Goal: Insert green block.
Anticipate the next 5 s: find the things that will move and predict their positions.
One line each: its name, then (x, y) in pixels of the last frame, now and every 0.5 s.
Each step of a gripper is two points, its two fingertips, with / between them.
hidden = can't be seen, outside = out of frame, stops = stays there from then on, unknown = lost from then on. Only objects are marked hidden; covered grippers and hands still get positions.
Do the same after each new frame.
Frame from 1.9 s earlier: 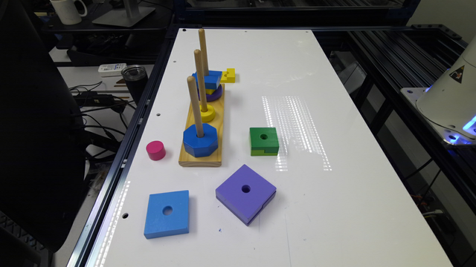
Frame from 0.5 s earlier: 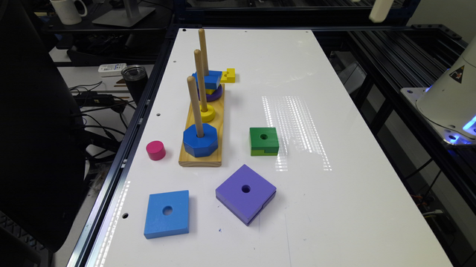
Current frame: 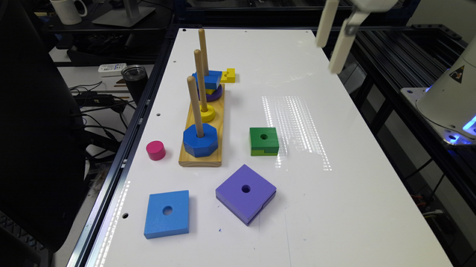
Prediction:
robot gripper: (335, 71)/(321, 46) (296, 112)/(287, 83) (277, 132)/(271, 99) (276, 133)/(270, 101) (277, 133)/(270, 101) (274, 144)/(268, 113) (272, 154)/(267, 123) (267, 161)/(263, 131) stops

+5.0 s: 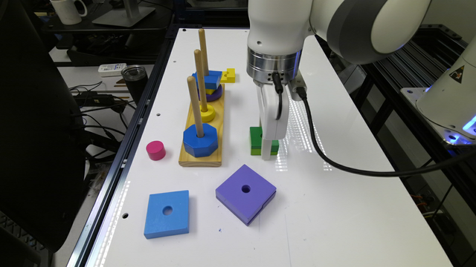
green square block: (264, 140) (264, 140) (264, 140) (264, 140) (263, 133) (264, 117) (270, 91) (273, 67) (276, 45) (277, 38) (278, 37)
robot gripper: (266, 158)/(263, 135) (266, 158)/(263, 135) (266, 158)/(263, 135) (266, 158)/(263, 135) (264, 152)/(261, 128) (266, 136)/(263, 112) (272, 111)/(267, 86) (275, 88)/(270, 63) (278, 67)/(272, 41) (279, 60)/(273, 35) (280, 58)/(274, 33)

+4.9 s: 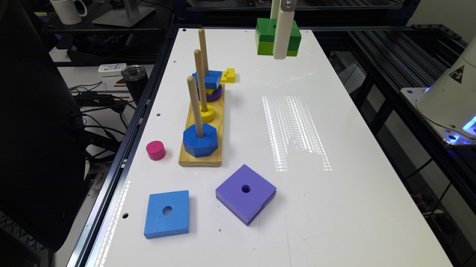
green square block: (277, 36) (278, 37) (277, 38) (271, 39) (253, 44) (228, 49) (205, 54) (193, 57) (189, 59) stops
robot gripper: (280, 58)/(274, 33) (280, 58)/(274, 34) (280, 59)/(274, 34) (273, 60)/(267, 35) (254, 65)/(251, 39) (228, 71)/(228, 44) (205, 76)/(208, 49) (193, 79)/(197, 52) (188, 81)/(193, 53) stops

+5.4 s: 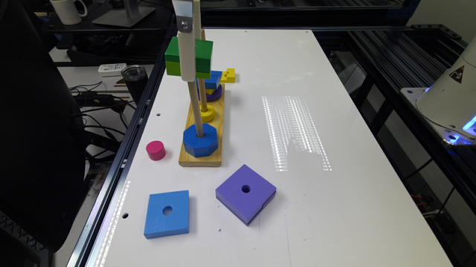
green square block: (189, 58) (189, 59) (190, 61) (191, 64) (191, 67) (191, 70) stops
robot gripper: (188, 80)/(193, 53) (189, 81)/(194, 54) (189, 84)/(194, 56) (190, 86)/(195, 59) (190, 89)/(195, 62) (190, 92)/(195, 64) stops

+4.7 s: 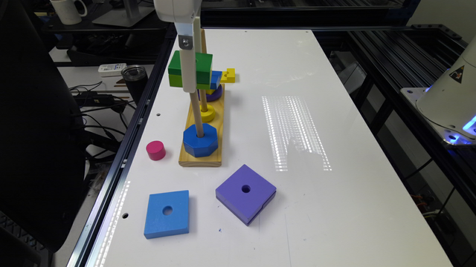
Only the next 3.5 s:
green square block: (190, 70) (190, 73) (190, 74) (191, 81) (192, 89) (193, 96) (195, 111) (198, 126)
robot gripper: (190, 91)/(195, 64) (190, 94)/(195, 67) (190, 95)/(195, 68) (190, 98)/(196, 71) (190, 101)/(197, 73) (190, 104)/(198, 76) stops

